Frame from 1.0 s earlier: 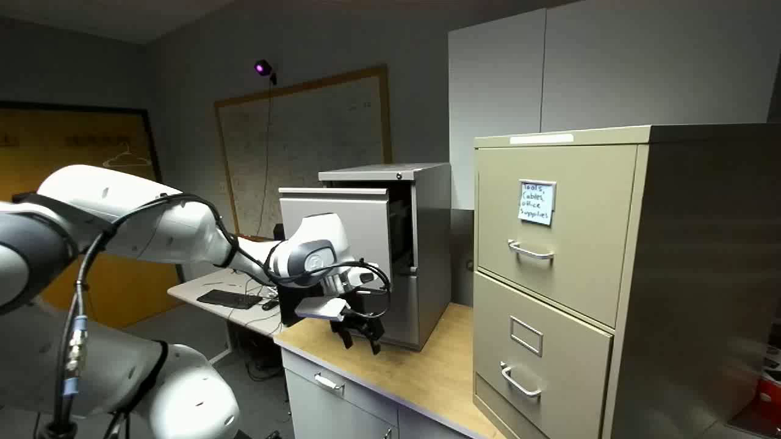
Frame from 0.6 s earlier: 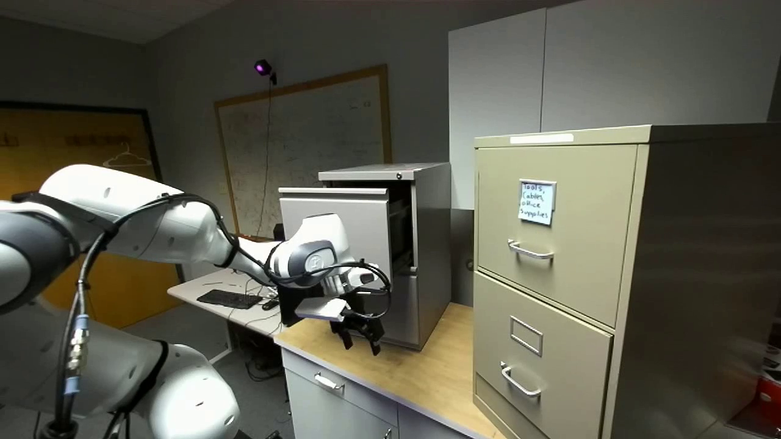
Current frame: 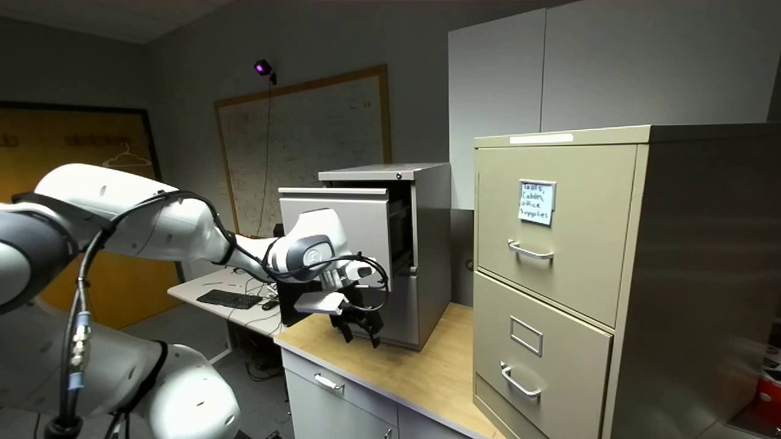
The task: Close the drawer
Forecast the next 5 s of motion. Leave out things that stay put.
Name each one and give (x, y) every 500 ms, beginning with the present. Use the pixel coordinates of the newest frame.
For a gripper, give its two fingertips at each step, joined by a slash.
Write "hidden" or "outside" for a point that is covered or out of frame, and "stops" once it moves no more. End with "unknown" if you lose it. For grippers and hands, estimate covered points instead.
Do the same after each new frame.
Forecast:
gray cabinet drawer: (344, 237) (344, 237) (344, 237) (344, 237) (344, 237) (344, 237) (344, 237) (344, 237) (347, 235) (353, 232) (359, 229)
gripper: (377, 346)/(351, 342) (362, 303)/(342, 304) (335, 265)/(329, 268) (300, 235)/(300, 235) (273, 227)/(273, 227) (265, 223)/(264, 223) (259, 216)/(259, 216) (267, 210)/(267, 210) (281, 200)/(281, 200) (295, 196)/(295, 196) (310, 193)/(310, 193)

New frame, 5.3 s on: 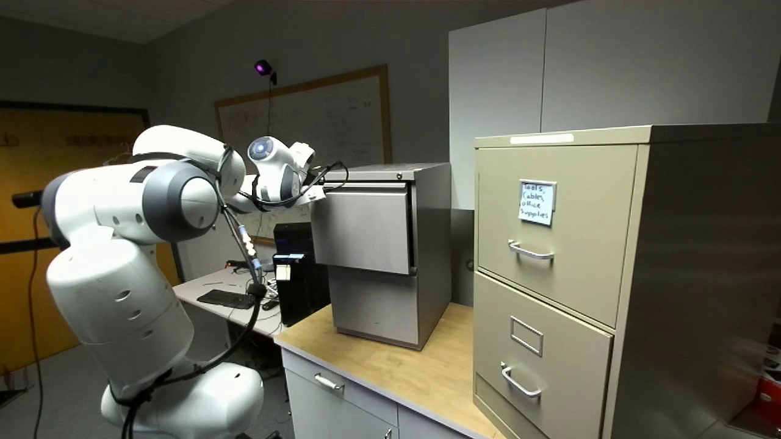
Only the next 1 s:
gripper: (316, 191)/(315, 191) (322, 189)/(322, 189) (340, 188)/(340, 188)

